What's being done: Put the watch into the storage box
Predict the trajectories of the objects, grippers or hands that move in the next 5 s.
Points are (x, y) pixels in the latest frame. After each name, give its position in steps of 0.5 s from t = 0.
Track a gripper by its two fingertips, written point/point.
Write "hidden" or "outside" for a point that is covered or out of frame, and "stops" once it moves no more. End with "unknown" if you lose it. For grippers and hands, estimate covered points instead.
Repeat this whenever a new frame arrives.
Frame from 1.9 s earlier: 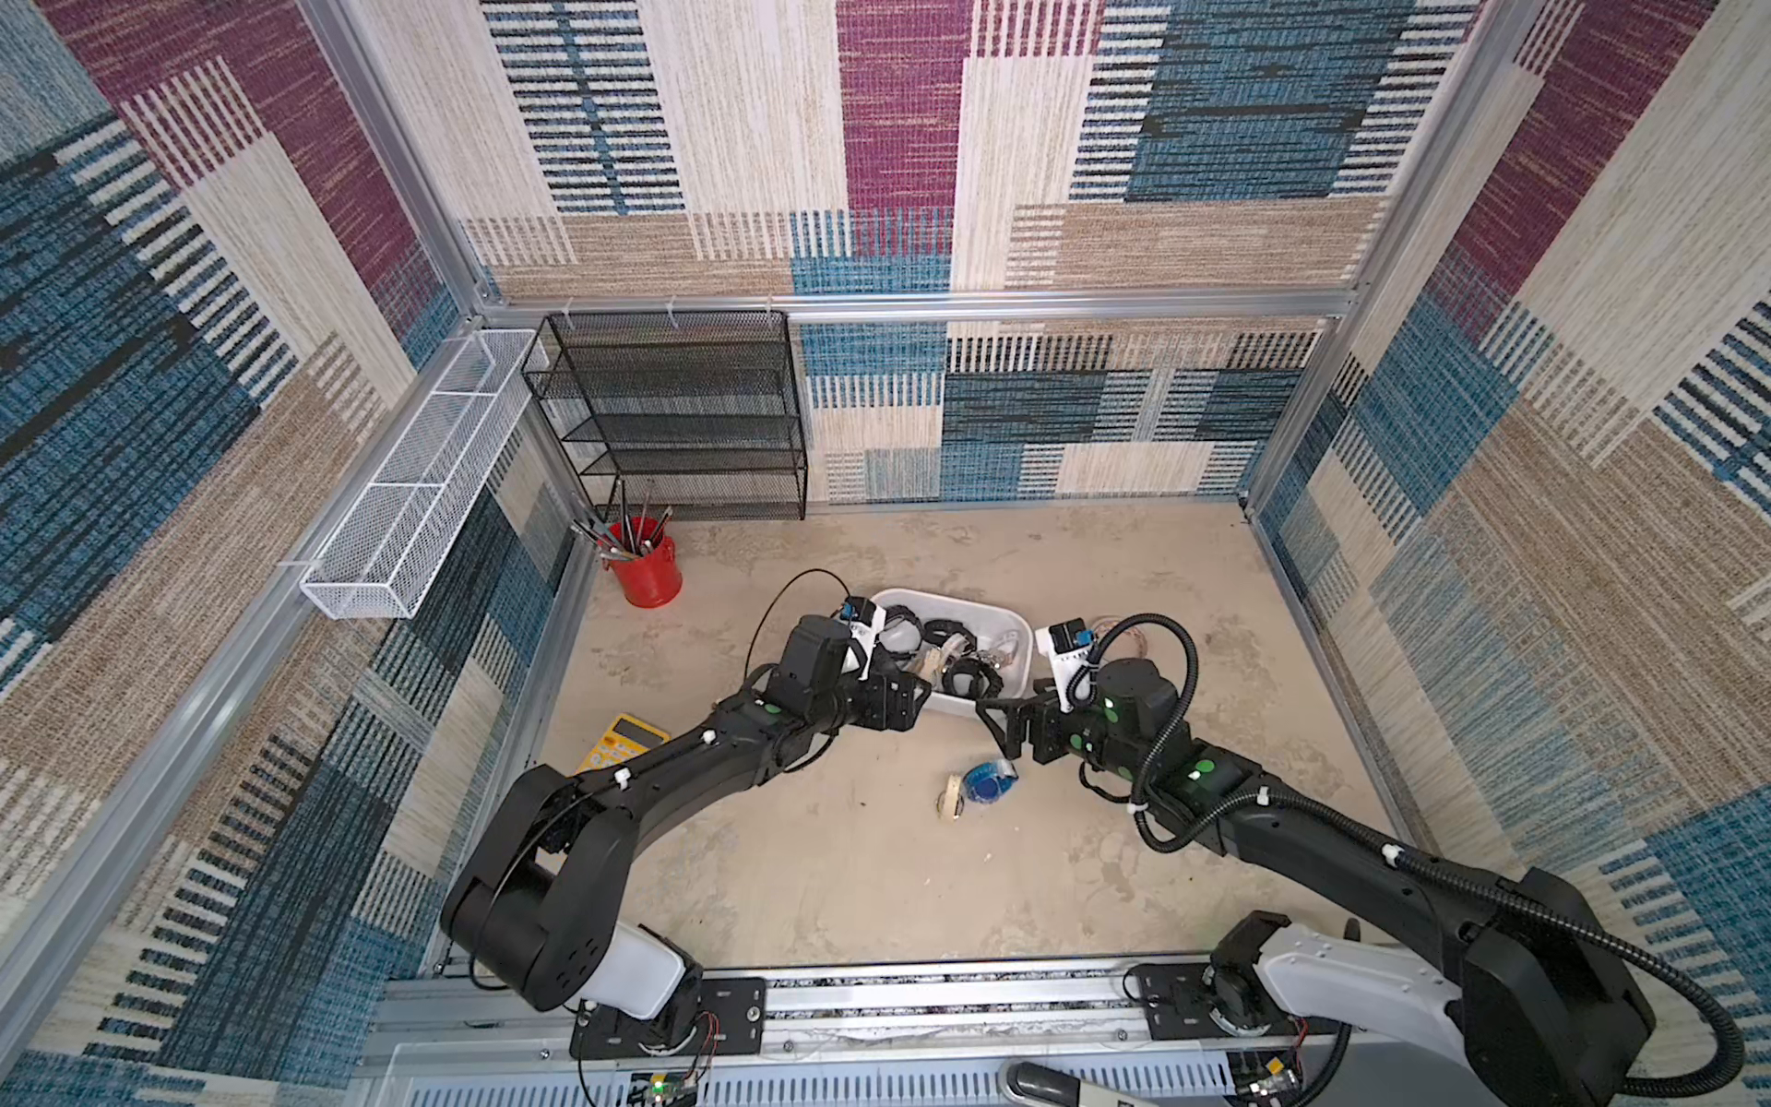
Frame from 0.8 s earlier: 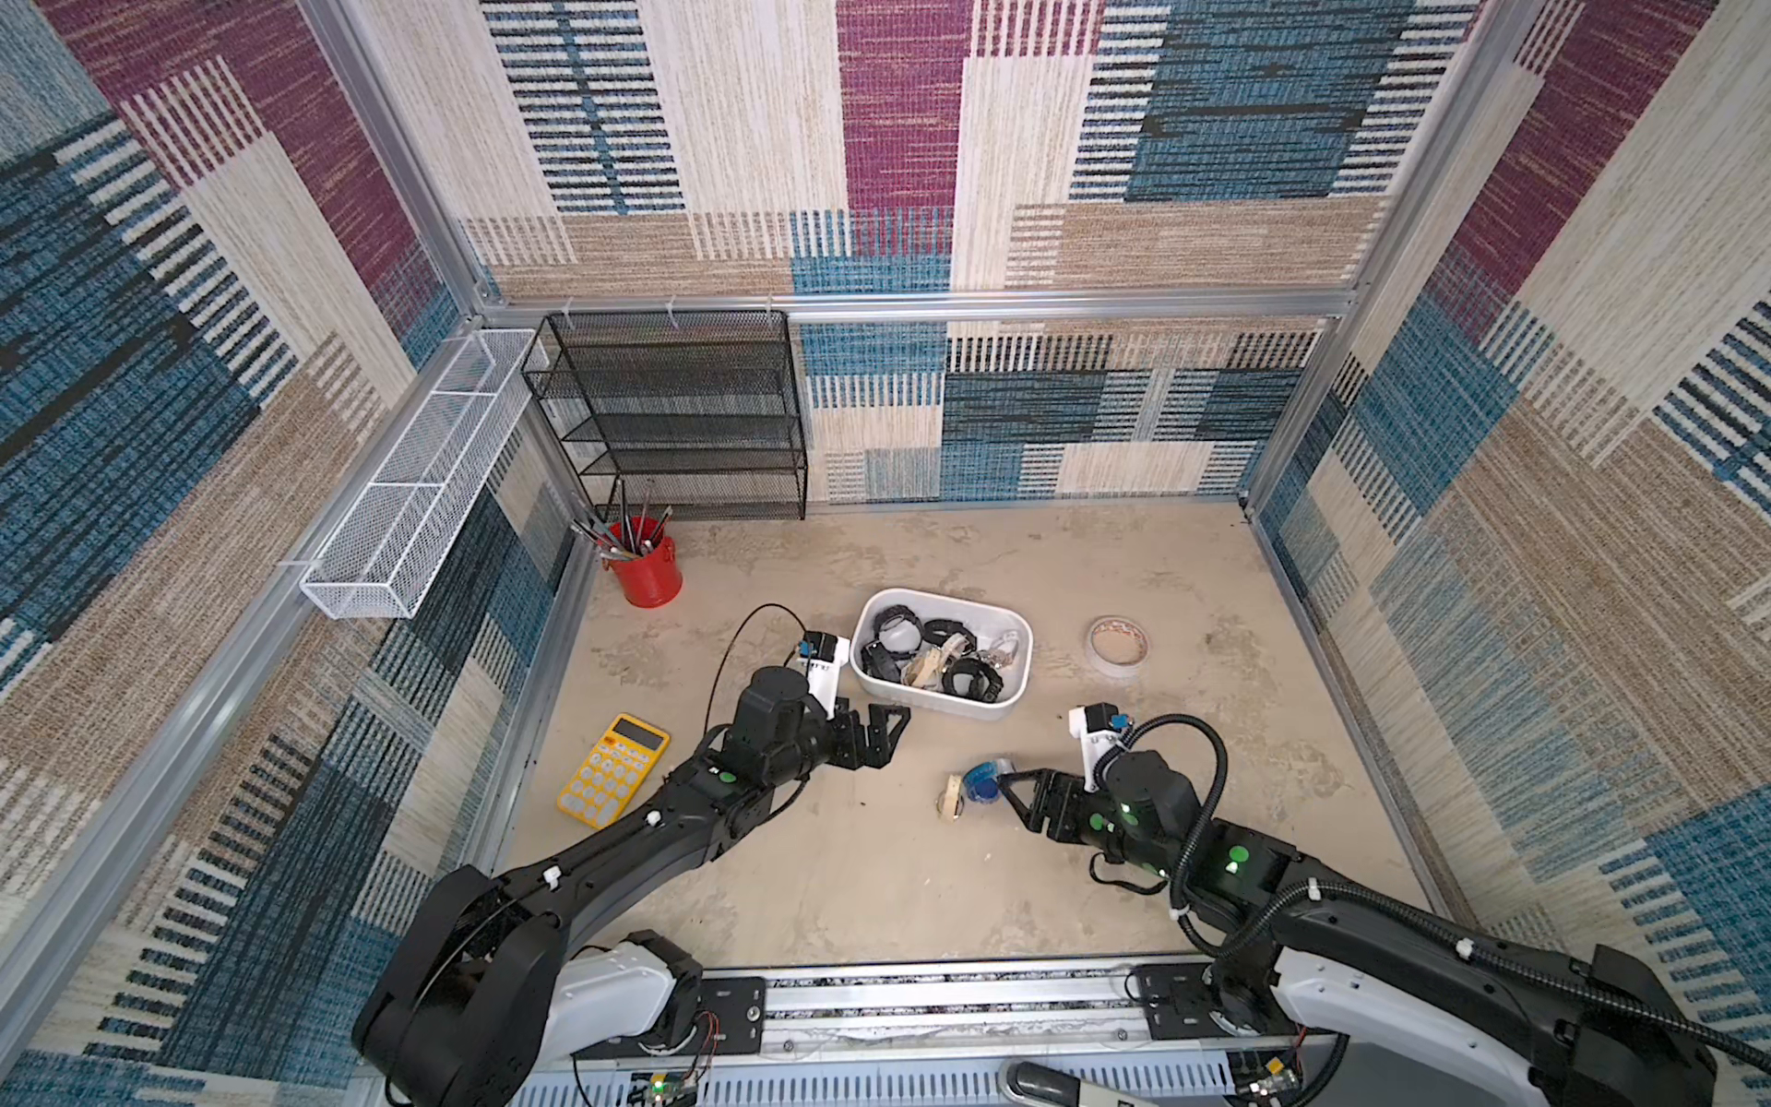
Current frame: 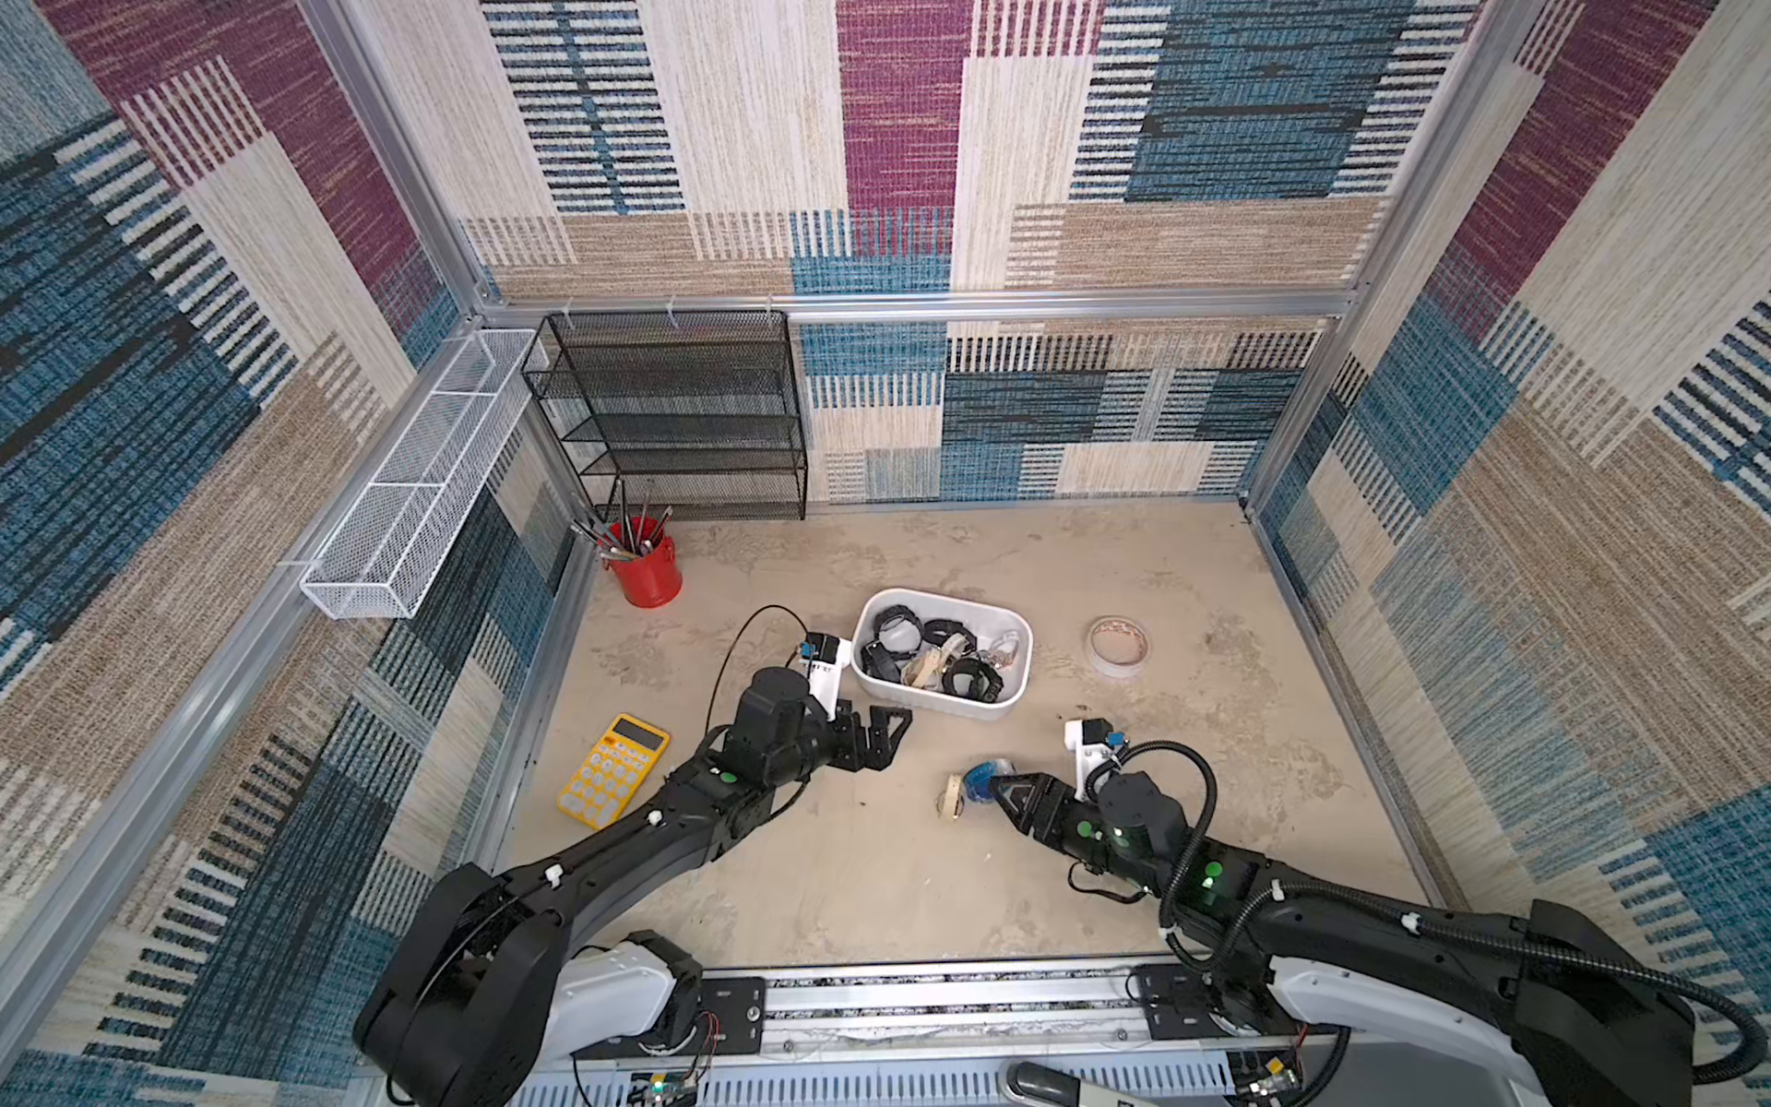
blue watch: (988, 780) (985, 780) (982, 772) (977, 759) (992, 717) (982, 661) hidden hidden (982, 659) stops
robot's left gripper: (853, 706)/(910, 716) (853, 706)/(910, 717) (852, 706)/(909, 717) (853, 707)/(910, 718) (863, 713)/(917, 726) (873, 713)/(923, 729) (868, 712)/(919, 728) (867, 712)/(918, 728) (867, 714)/(918, 728) (884, 758)/(918, 764) (926, 787)/(950, 788)
robot's right gripper: (989, 783)/(1011, 795) (977, 772)/(997, 784) (973, 759)/(989, 769) (973, 755)/(974, 755) (988, 709)/(989, 709) (965, 657)/(967, 657) (954, 654)/(957, 654) (939, 657)/(975, 646) (963, 696)/(1024, 678) stops

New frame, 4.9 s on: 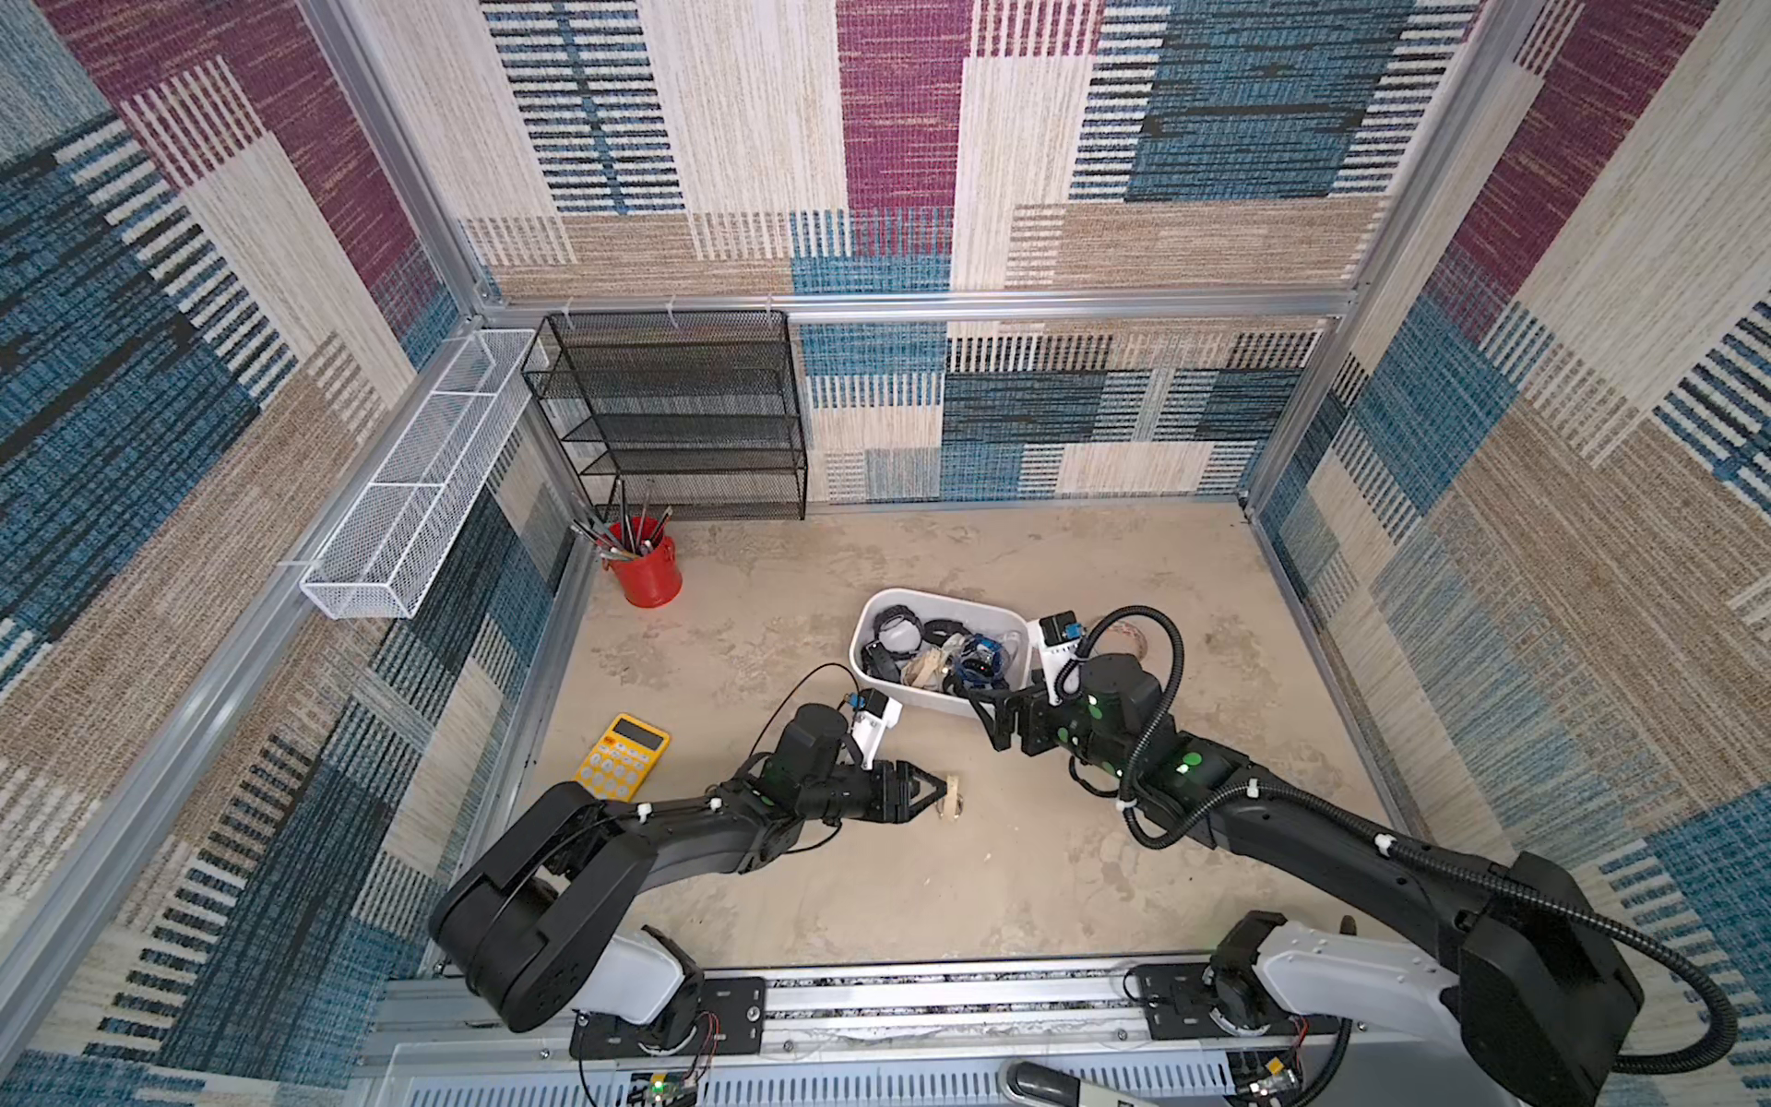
beige watch: (952, 797) (952, 797) (952, 796) (957, 778) hidden hidden hidden hidden hidden hidden (927, 664)
robot's left gripper: (919, 787)/(945, 788) (943, 785)/(963, 785) (957, 791)/(967, 791) (966, 768)/(969, 768) (928, 727)/(932, 729) (916, 684)/(920, 685) (929, 648)/(933, 650) (926, 650)/(934, 654) (895, 647)/(944, 667) (879, 637)/(942, 662) (727, 689)/(806, 697)
robot's right gripper: (972, 695)/(1031, 676) (979, 695)/(1040, 677) (985, 697)/(1045, 679) (986, 697)/(1047, 679) (962, 724)/(1011, 693) (958, 729)/(1005, 697) (963, 728)/(1013, 702) (965, 727)/(1016, 702) (965, 721)/(1016, 697) (969, 711)/(1023, 689) (1074, 661)/(1151, 657)

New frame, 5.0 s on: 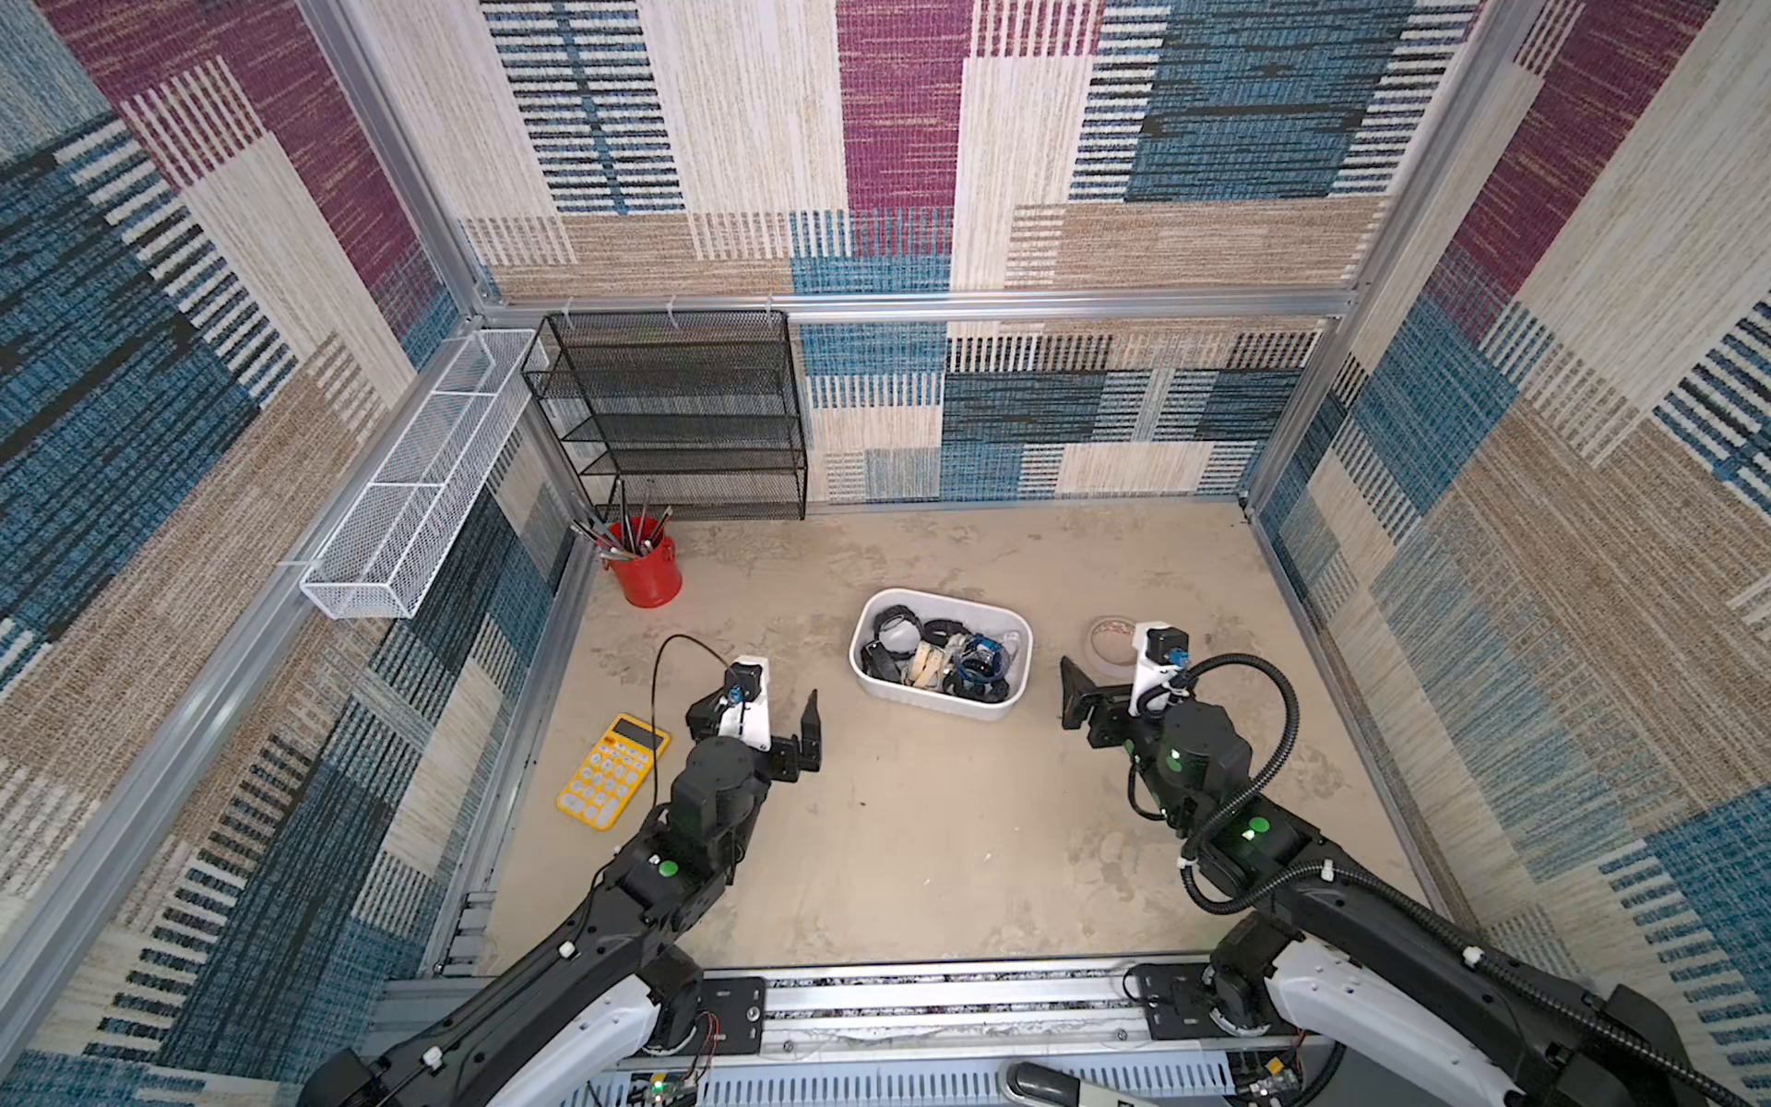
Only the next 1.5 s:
robot's left gripper: (735, 684)/(814, 694) (659, 713)/(736, 709) (639, 678)/(710, 666) (654, 668)/(721, 660)
robot's right gripper: (1065, 661)/(1140, 654) (1145, 666)/(1224, 675) (1146, 644)/(1220, 648) (1144, 642)/(1218, 645)

